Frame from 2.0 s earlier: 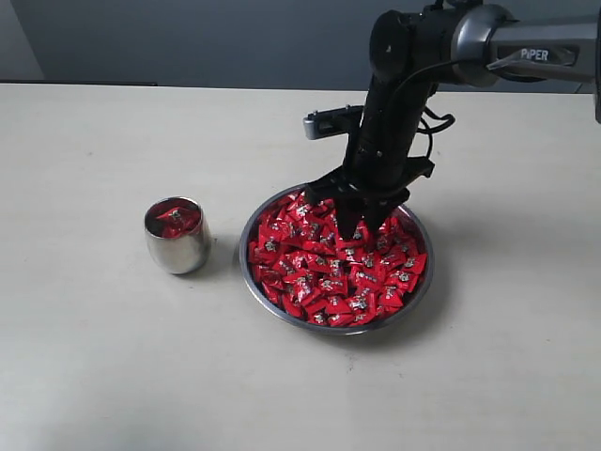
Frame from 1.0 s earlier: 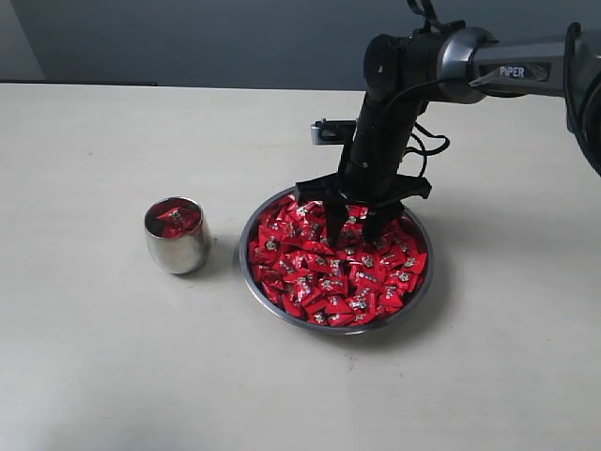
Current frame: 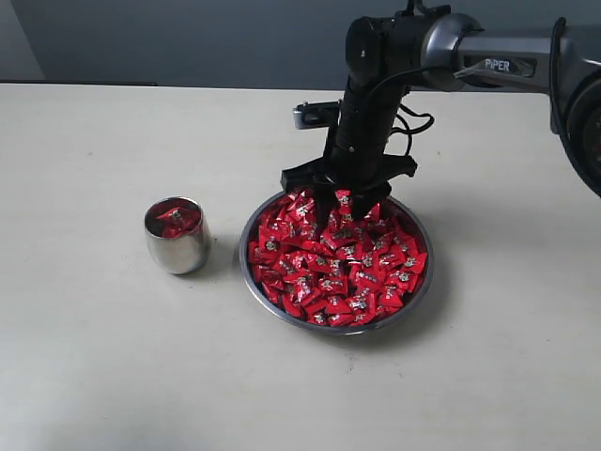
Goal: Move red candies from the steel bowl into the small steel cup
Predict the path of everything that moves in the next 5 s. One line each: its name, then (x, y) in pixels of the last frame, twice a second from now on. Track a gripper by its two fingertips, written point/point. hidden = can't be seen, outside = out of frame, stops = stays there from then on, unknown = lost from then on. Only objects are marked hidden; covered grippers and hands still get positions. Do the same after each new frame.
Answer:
red wrapped candy: (342, 218) (341, 219) (341, 224) (340, 227) hidden (354, 212) (312, 189) (260, 161) (218, 145) (193, 148) hidden
robot's right gripper: (316, 232)/(351, 226) (315, 237)/(350, 226) (319, 252)/(353, 240) (321, 253)/(352, 242) (340, 253)/(355, 247) (346, 242)/(360, 235) (337, 185)/(353, 179) (270, 159)/(286, 156) (188, 145)/(203, 142) (172, 148)/(187, 141) (144, 162)/(159, 153)

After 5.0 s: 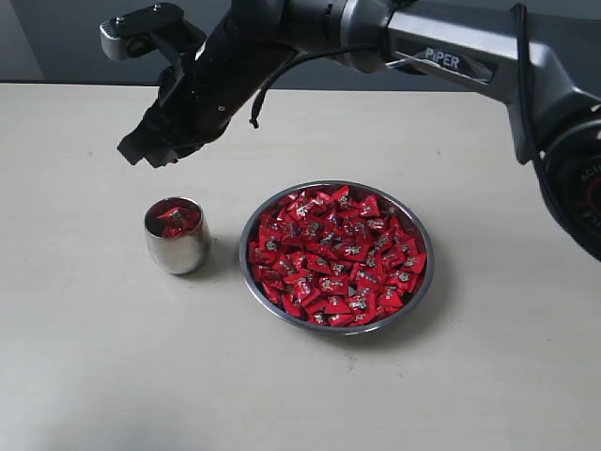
robot's right gripper: (144, 162)/(159, 153) (145, 205)/(159, 194) (152, 209)/(165, 198) (146, 216)/(172, 194) (146, 217)/(173, 194) (155, 181)/(155, 181) (235, 120)/(235, 120) (367, 156)/(367, 156) (385, 212)/(385, 212) (367, 217)/(367, 217) (324, 234)/(324, 234)

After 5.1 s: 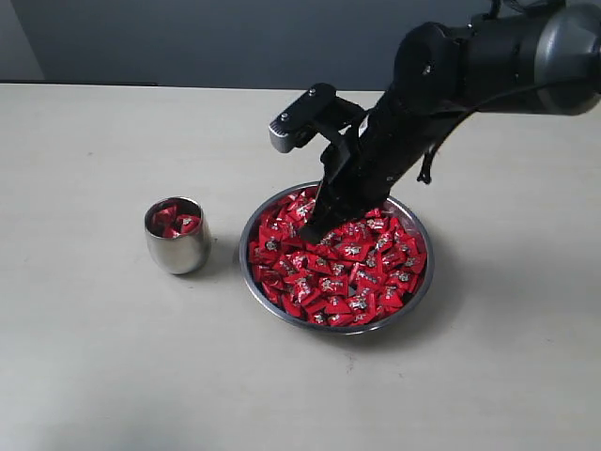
red wrapped candy: (322, 251) (322, 251) (322, 251) (323, 251) (324, 252) hidden hidden (333, 245) hidden hidden hidden
robot's right gripper: (320, 226)/(320, 226) (318, 238)/(319, 236) (298, 257)/(313, 237) (308, 255)/(323, 235) (302, 250)/(317, 231) (310, 262)/(325, 242) (320, 258)/(334, 237) (316, 240)/(331, 220) (323, 249)/(338, 229) (325, 263)/(340, 243) (326, 257)/(340, 236)

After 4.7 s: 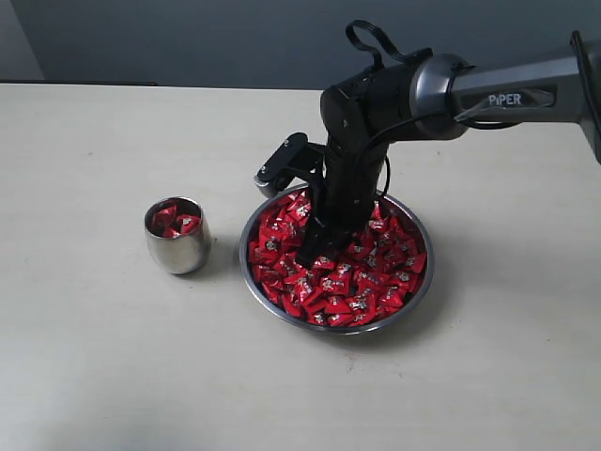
robot's right gripper: (325, 260)/(339, 240) (325, 256)/(339, 235) (326, 257)/(339, 237) (326, 258)/(340, 238) (328, 257)/(342, 236) (326, 243)/(340, 222) (330, 251)/(344, 230) (332, 256)/(339, 232) (335, 260)/(340, 236) (336, 263)/(341, 240) (337, 256)/(340, 245)

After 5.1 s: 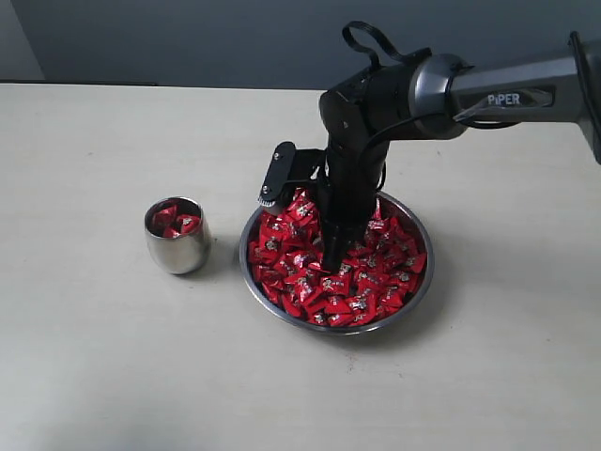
red wrapped candy: hidden hidden (296, 214) (243, 147) (201, 146) (167, 189) (166, 206) (166, 220) stops
robot's right gripper: (336, 251)/(339, 240) (333, 228)/(338, 217) (304, 243)/(316, 237) (252, 185)/(264, 180) (207, 158)/(218, 153) (168, 213)/(178, 205) (163, 218)/(173, 211) (159, 224)/(182, 208) (172, 168)/(195, 149) (195, 147)/(195, 147) (255, 133)/(255, 133)

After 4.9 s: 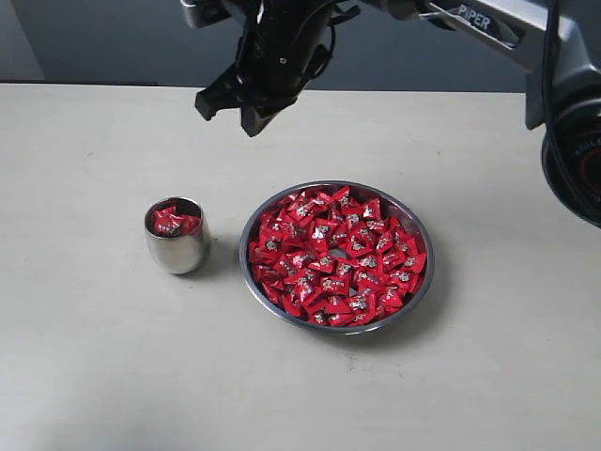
robot's right gripper: (244, 135)/(244, 135) (251, 116)/(251, 116) (192, 63)/(192, 63) outside outside (234, 68)/(234, 68) (359, 183)/(359, 183) (356, 224)/(356, 224) (347, 249)/(365, 240) (329, 253)/(347, 244) (340, 257)/(358, 247)

